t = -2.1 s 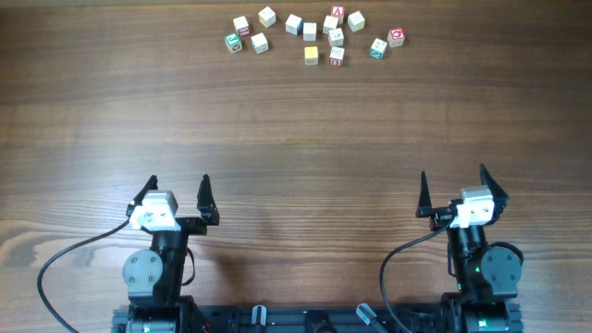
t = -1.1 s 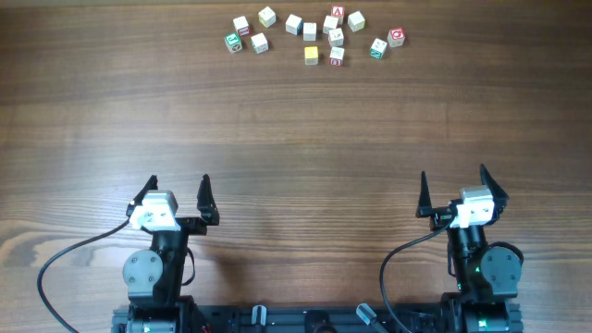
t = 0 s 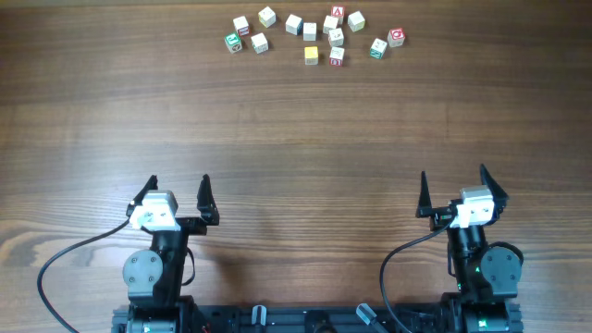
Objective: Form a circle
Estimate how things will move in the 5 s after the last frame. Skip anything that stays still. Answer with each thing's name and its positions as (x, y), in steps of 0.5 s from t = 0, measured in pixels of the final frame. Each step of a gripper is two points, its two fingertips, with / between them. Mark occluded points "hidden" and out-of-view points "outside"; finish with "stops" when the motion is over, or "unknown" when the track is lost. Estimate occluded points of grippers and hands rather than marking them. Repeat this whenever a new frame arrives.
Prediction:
robot's left gripper: (156, 177)/(205, 176) (156, 177)/(205, 176) (155, 177)/(204, 176) (156, 169)/(205, 171) (153, 157)/(207, 167) (126, 76)/(187, 72) (211, 24)/(266, 24) (248, 24)/(288, 14) (252, 34)/(286, 21) (262, 38)/(275, 34) (253, 37)/(263, 34)

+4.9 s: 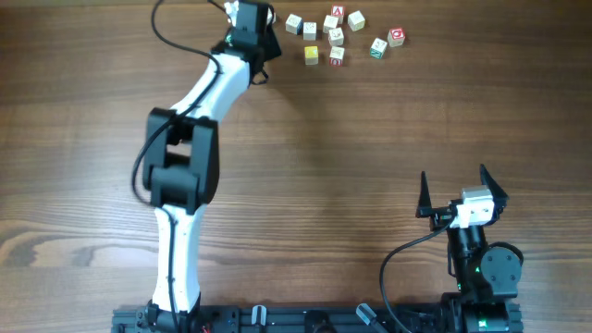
robot's left gripper: (258, 43)/(267, 40) (243, 47)/(256, 44) (253, 113)/(263, 107) (259, 131)/(267, 124) (256, 139)/(272, 129) (235, 96)/(277, 74) outside (262, 14)/(304, 7) (289, 37)/(327, 40) (292, 53)/(325, 57) (302, 56)/(310, 57)

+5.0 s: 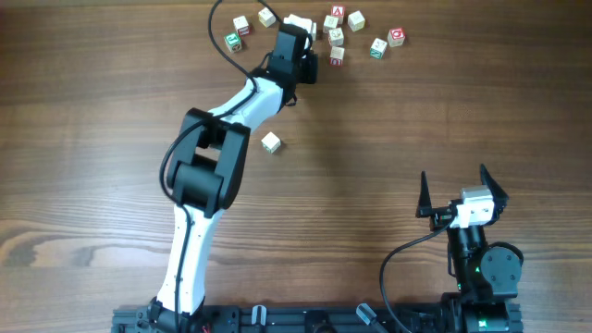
robot's left gripper: (302, 56)/(310, 57) (253, 44)/(265, 43) (259, 93)/(268, 87) (275, 116)/(283, 112) (276, 120)/(284, 116) (275, 123)/(287, 116) (274, 125)/(289, 117) (257, 112)/(274, 102) (177, 81)/(221, 54) (143, 165)/(196, 138) (183, 157)/(233, 136)
robot's right gripper: (425, 172)/(479, 165) (425, 172)/(479, 165) (425, 172)/(479, 165) (425, 172)/(479, 165) (425, 172)/(479, 165) (425, 172)/(479, 165) (425, 172)/(479, 165) (425, 172)/(479, 165) (425, 172)/(479, 165) (425, 172)/(479, 165) (414, 175)/(466, 164)

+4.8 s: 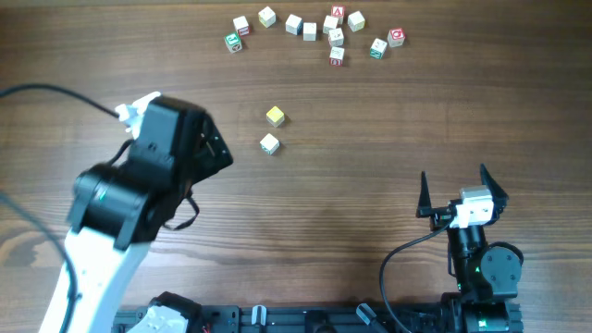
robot's left gripper: (161, 163)/(213, 139) (201, 142)/(248, 120) (207, 131)/(251, 105) stops
robot's right gripper: (425, 172)/(479, 165) (430, 183)/(467, 157) (441, 132)/(492, 119) (411, 30)/(462, 23) (387, 22)/(430, 17) (331, 14)/(367, 12) (311, 33)/(347, 26) (314, 36)/(344, 31) (326, 30)/(335, 29) (358, 9)/(369, 8) (388, 45)/(402, 44)

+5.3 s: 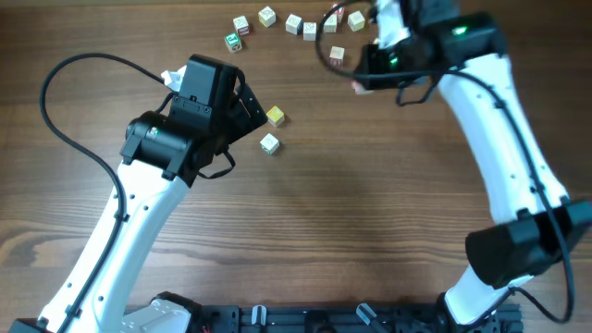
cream block with red marking: (363, 84) (313, 115) (312, 118) (306, 122) (300, 122) stops
robot's right gripper: (356, 76)/(368, 75) (308, 110)/(317, 107) (306, 118)/(315, 115) (295, 120)/(304, 117) (296, 118)/(305, 114) (295, 118)/(303, 114) (292, 119)/(304, 114) (289, 123)/(308, 115) (297, 90)/(310, 86) (313, 96)/(313, 96) (309, 108)/(309, 107)

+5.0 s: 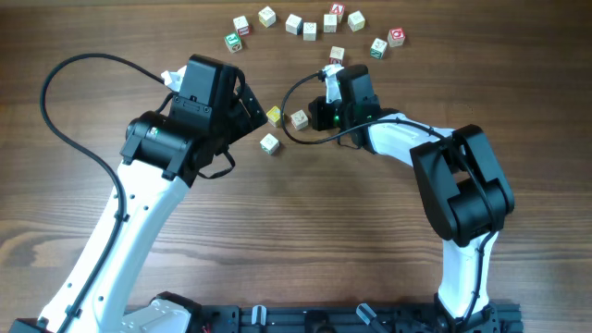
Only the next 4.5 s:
robot's right gripper: (309, 108)/(309, 107) (306, 113)/(306, 113) (304, 115)/(305, 115) (305, 119)/(306, 119) stops

